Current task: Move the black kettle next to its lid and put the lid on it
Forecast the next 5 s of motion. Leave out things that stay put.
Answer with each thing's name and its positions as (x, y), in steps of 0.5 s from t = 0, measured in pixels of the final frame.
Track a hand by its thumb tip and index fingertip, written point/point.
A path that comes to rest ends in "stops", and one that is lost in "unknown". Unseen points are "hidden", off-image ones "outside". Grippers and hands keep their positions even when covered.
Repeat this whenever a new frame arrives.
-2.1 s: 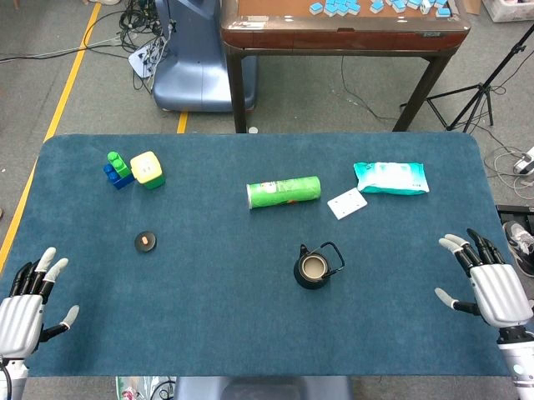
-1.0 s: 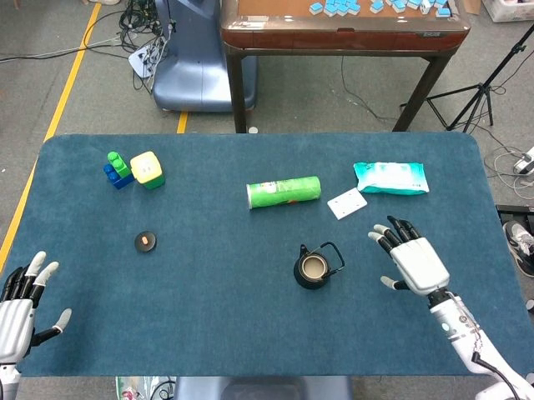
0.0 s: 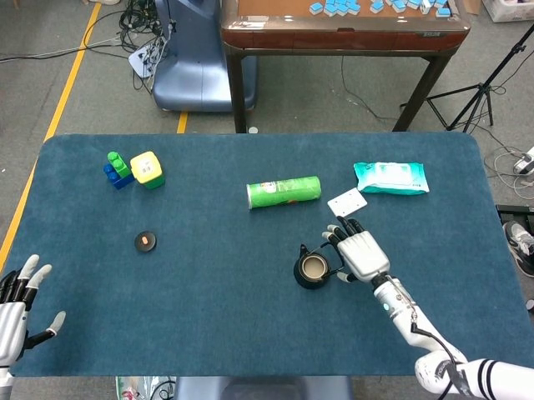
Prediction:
black kettle: (315, 267) (312, 261) (309, 256) (309, 256) (308, 260) (307, 264) (307, 266) (304, 265) (282, 260) (243, 259) (204, 262)
left robot hand: (63, 312)/(50, 266) (61, 312)/(47, 266) (60, 313)/(47, 266) (62, 313)/(48, 266) (60, 314)/(47, 267) (60, 314)/(47, 267) (62, 313)/(48, 267) (61, 314)/(47, 267) (60, 315)/(46, 268) (58, 317)/(44, 269) (55, 320)/(42, 273)
right robot hand: (338, 274)/(323, 234) (334, 261)/(319, 220) (329, 252)/(317, 212) (325, 258)/(315, 221) (318, 261)/(312, 230) (314, 258)/(312, 237) (310, 252)/(313, 243) (302, 253)/(304, 244) (280, 248)/(282, 239) (238, 248)/(239, 239) (203, 253)/(204, 244)

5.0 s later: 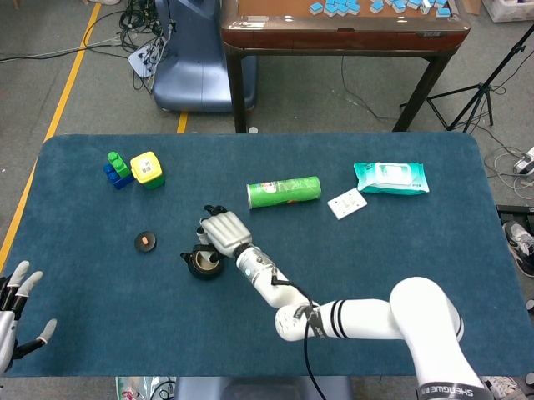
left robot hand: (55, 320)/(42, 273) (52, 323)/(38, 275) (52, 322)/(37, 275) (51, 321)/(37, 273) (59, 302)/(51, 256) (82, 281)/(86, 236) (108, 264)/(118, 225) (121, 256)/(133, 223) (129, 253)/(140, 224) (137, 253)/(147, 225) (139, 254)/(148, 229)
right robot hand: (203, 253)/(204, 244) (195, 258)/(192, 243) (198, 257)/(184, 226) (201, 252)/(184, 212) (256, 240)/(241, 196) (332, 242)/(324, 197) (382, 255)/(378, 212) (390, 258)/(388, 215) (393, 257)/(392, 214) (400, 258)/(400, 215) (404, 258)/(405, 214)

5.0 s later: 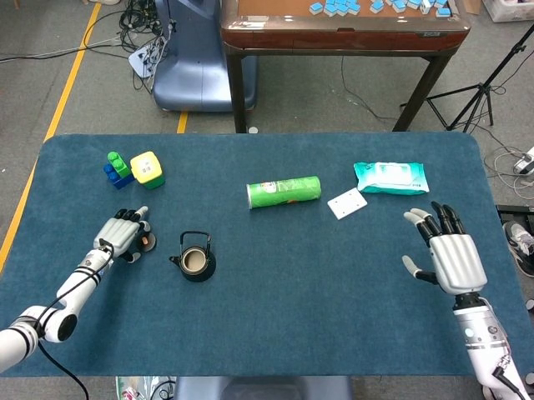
round black kettle lid: (145, 242) (146, 242) (146, 242) (142, 238) (144, 240) (165, 249) (186, 254) (192, 257) stops
left robot hand: (139, 254)/(148, 229) (141, 254)/(148, 231) (142, 253)/(148, 231) (138, 250)/(144, 227) (139, 253)/(146, 228) (159, 261)/(169, 236) (179, 266)/(192, 242) (184, 268)/(197, 244) (182, 269)/(197, 245) (180, 269)/(197, 242) (186, 269)/(190, 248)
right robot hand: (404, 258)/(405, 214) (407, 257)/(408, 214) (409, 257)/(410, 214) (408, 256)/(410, 214) (404, 256)/(405, 214) (404, 258)/(406, 215) (409, 259)/(411, 216) stops

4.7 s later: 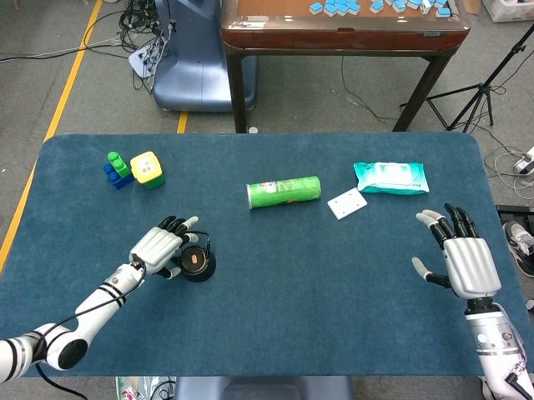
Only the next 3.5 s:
left robot hand: (179, 269)/(197, 240) (191, 269)/(186, 253) (193, 273)/(188, 258) (193, 274)/(188, 260) (192, 275)/(189, 258) (194, 276)/(193, 259) (183, 268)/(185, 239) (129, 264)/(122, 225)

